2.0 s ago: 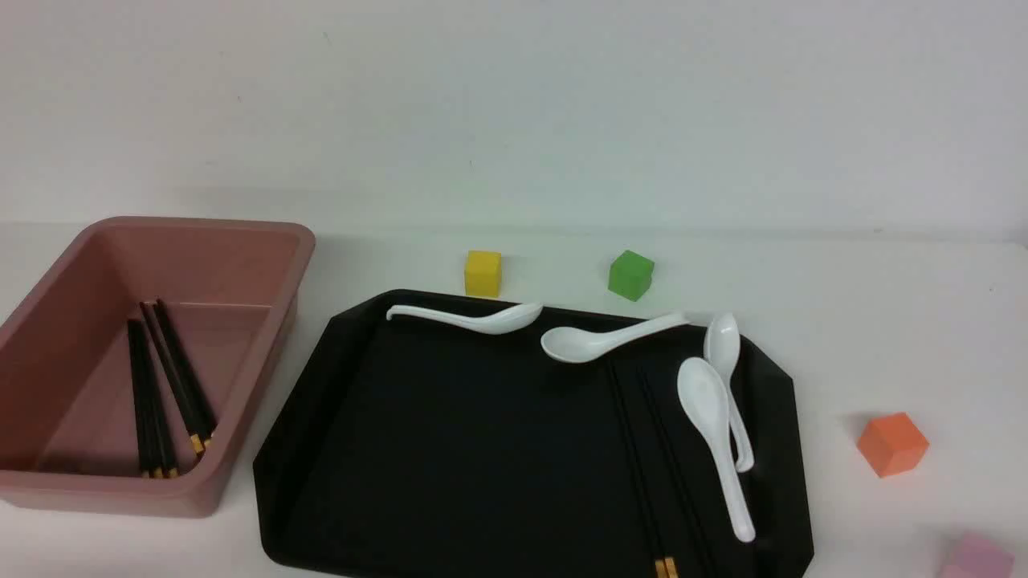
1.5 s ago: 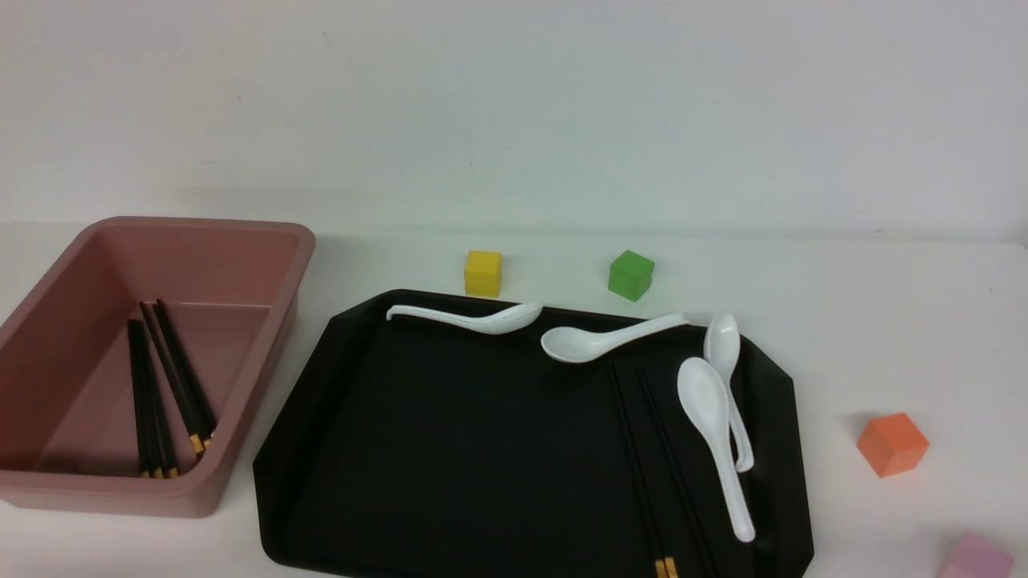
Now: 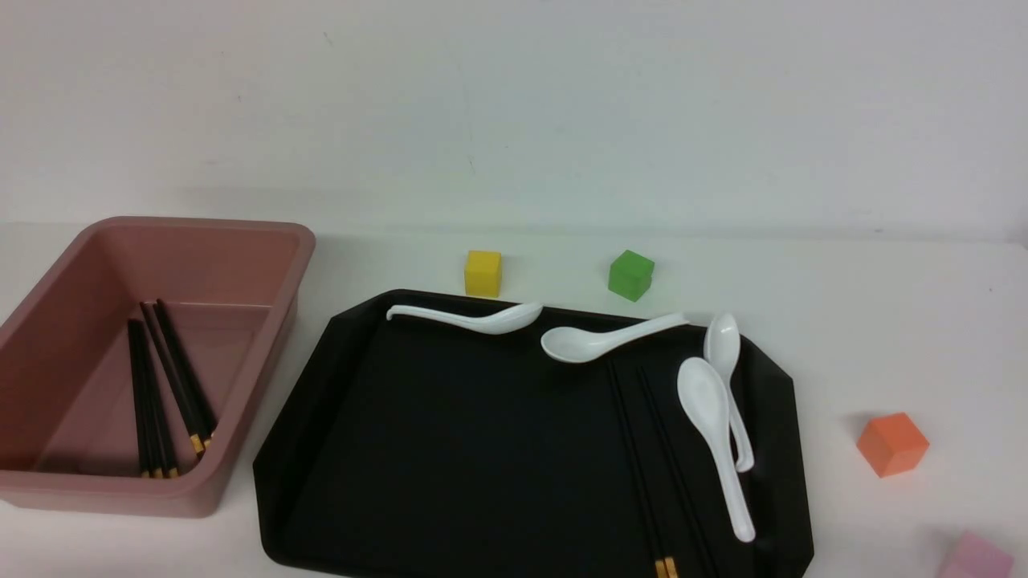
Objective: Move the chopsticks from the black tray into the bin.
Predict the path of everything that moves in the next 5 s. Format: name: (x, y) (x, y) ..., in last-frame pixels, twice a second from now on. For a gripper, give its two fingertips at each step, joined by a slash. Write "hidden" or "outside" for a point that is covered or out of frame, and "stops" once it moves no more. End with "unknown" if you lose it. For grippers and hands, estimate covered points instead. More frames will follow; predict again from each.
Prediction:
black gold-tipped chopstick pair: (639, 472) (639, 472) (639, 472) (639, 472) (639, 472) (640, 472) (633, 467) (549, 426) (273, 315) (99, 281) (164, 385)
robot's right gripper: outside outside (984, 565)/(986, 565) outside (680, 501)/(684, 500) (641, 530)/(675, 521) (653, 535)/(671, 529) (577, 473)/(596, 471) (182, 272)/(202, 270) (94, 353)/(122, 342) (206, 348)/(220, 339)

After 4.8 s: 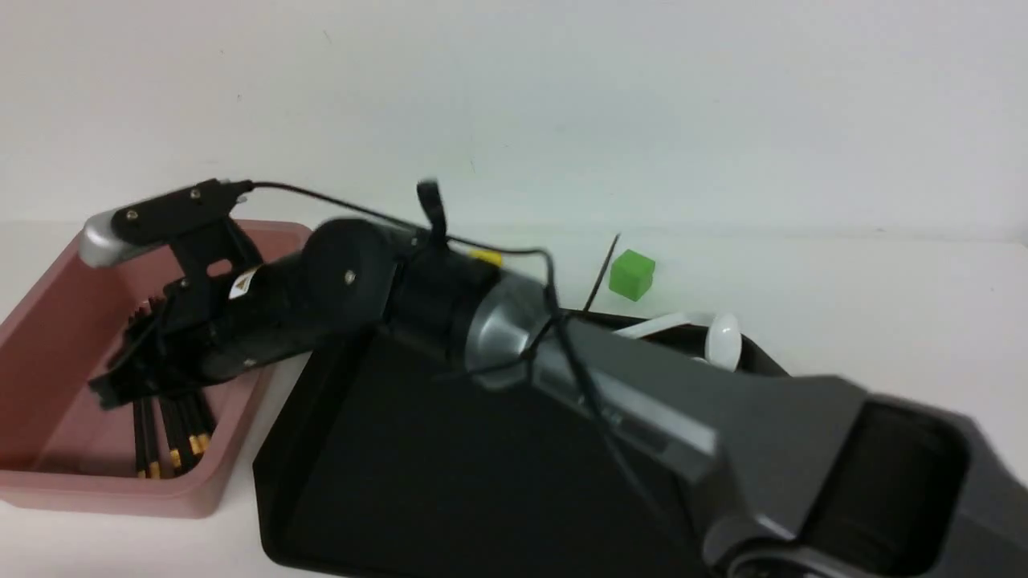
robot's right gripper: (121, 373)/(149, 359) (399, 170)/(399, 170) (915, 139)/(916, 138) outside outside outside outside/(1019, 572) outside outside stops

